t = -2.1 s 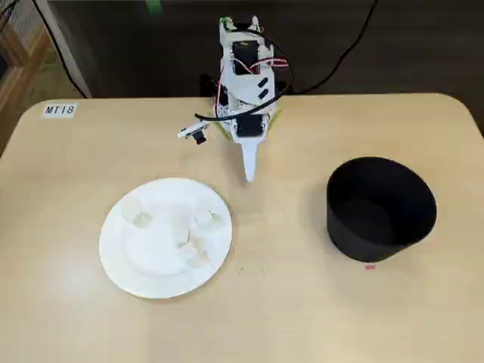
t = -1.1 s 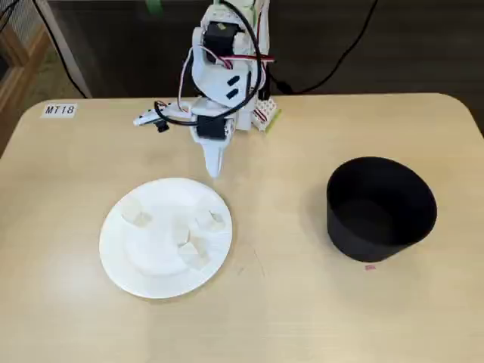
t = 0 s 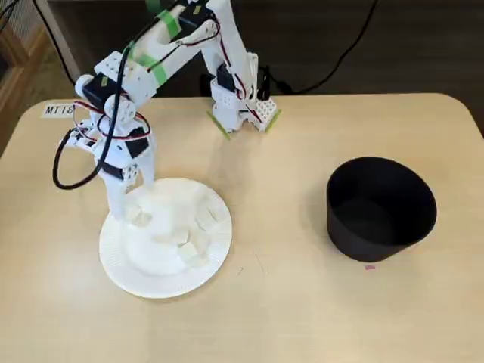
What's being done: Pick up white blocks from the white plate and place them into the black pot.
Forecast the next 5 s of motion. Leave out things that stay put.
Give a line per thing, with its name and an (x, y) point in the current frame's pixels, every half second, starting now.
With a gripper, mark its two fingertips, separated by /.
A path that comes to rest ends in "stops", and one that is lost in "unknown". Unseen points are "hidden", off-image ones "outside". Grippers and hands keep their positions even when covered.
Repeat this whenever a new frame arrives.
white block: (132, 213) (132, 212) (132, 216) (202, 218) (342, 188) (390, 193) (386, 233) (367, 239) stops
white robot gripper: (119, 218)/(149, 188) (122, 219)/(144, 197) (123, 224)/(139, 210) (196, 228)/(205, 215) (345, 198)/(339, 190) (405, 188)/(380, 182) (362, 206)/(331, 197) (231, 212)/(224, 205) (206, 215)/(203, 206) (208, 217)/(203, 204) (211, 220)/(201, 204)

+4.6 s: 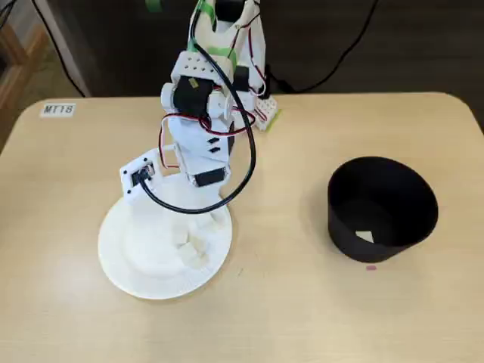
white block: (204, 219) (204, 219) (204, 219) (204, 219) (239, 209) (296, 192) (353, 175) (380, 188) (375, 221) stops
white robot gripper: (208, 218)/(203, 204) (212, 221)/(201, 204) (214, 226)/(200, 206) (211, 228)/(201, 210) (246, 216)/(236, 202) (308, 198)/(295, 187) (370, 180)/(353, 171) (407, 174)/(381, 170) (383, 193)/(353, 188) (236, 209)/(237, 205) (191, 232)/(211, 219)

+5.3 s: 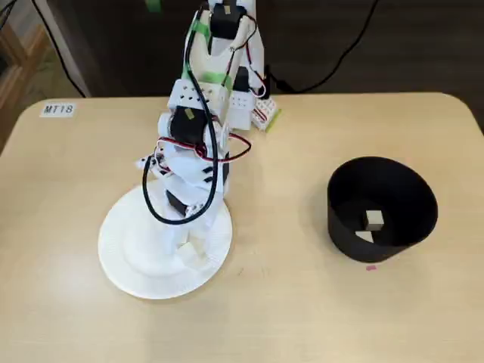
white block: (373, 220) (373, 220) (373, 220) (373, 220) (373, 220) (373, 220) (372, 220) (365, 218) stops
white block: (189, 253) (189, 253) (189, 253) (161, 283) (241, 267) (347, 189) (379, 196) (379, 226) (379, 238) stops
white robot gripper: (171, 253)/(207, 230) (171, 259)/(206, 237) (181, 260)/(200, 245) (154, 295)/(167, 278) (246, 278)/(241, 268) (360, 196)/(342, 198) (397, 195)/(375, 196) (408, 192)/(372, 194) (295, 201)/(279, 199) (202, 223)/(205, 208) (177, 250)/(186, 218)

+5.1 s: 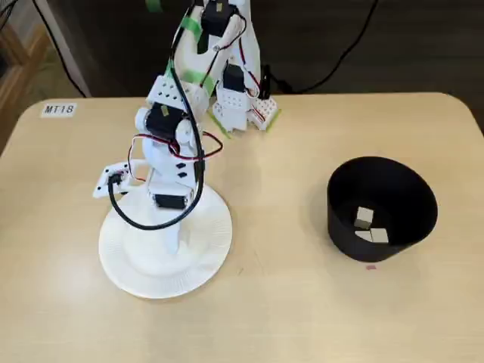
white block: (180, 237) hidden hidden (229, 254) (300, 221) (357, 189) (379, 196) (377, 222) stops
white robot gripper: (172, 255)/(182, 220) (174, 248)/(182, 226) (172, 256)/(178, 240) (230, 262)/(225, 253) (307, 227)/(294, 224) (370, 195)/(353, 196) (386, 182)/(374, 183) (358, 175)/(354, 175) (275, 149)/(274, 147) (256, 173)/(255, 170) (256, 180)/(255, 178)

